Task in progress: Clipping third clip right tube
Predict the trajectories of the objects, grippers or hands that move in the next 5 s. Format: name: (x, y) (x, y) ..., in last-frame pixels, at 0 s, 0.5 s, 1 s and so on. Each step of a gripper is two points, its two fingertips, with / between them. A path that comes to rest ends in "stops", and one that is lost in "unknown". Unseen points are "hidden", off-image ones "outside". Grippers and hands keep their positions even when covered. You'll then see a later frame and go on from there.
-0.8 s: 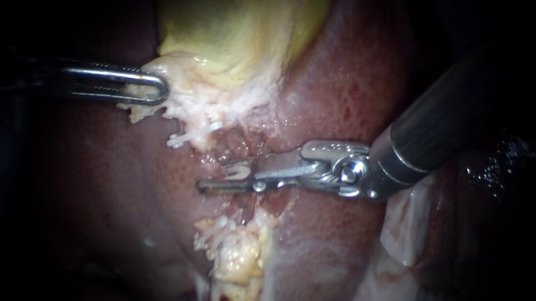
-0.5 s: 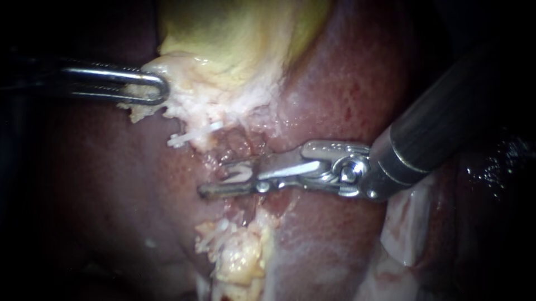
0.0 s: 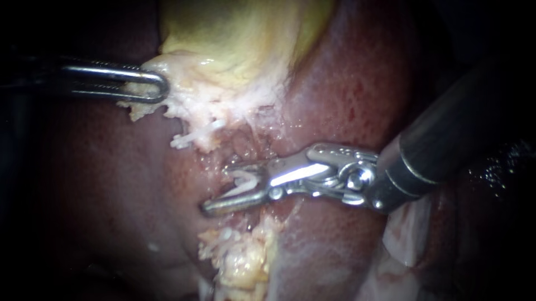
white surgical clip: (237, 186) (265, 181) (285, 167) (295, 156) (274, 157) (265, 154) (255, 152) (248, 149) (247, 147) (244, 150) (241, 151)
right gripper: (204, 209)/(229, 169) (237, 209)/(239, 167) (257, 194)/(258, 153) (268, 181)/(270, 142) (247, 178)/(253, 143) (235, 175)/(243, 141) (224, 172)/(232, 139) (216, 170)/(221, 137) (214, 169)/(213, 135) (213, 162)/(213, 143) (210, 156)/(213, 146)

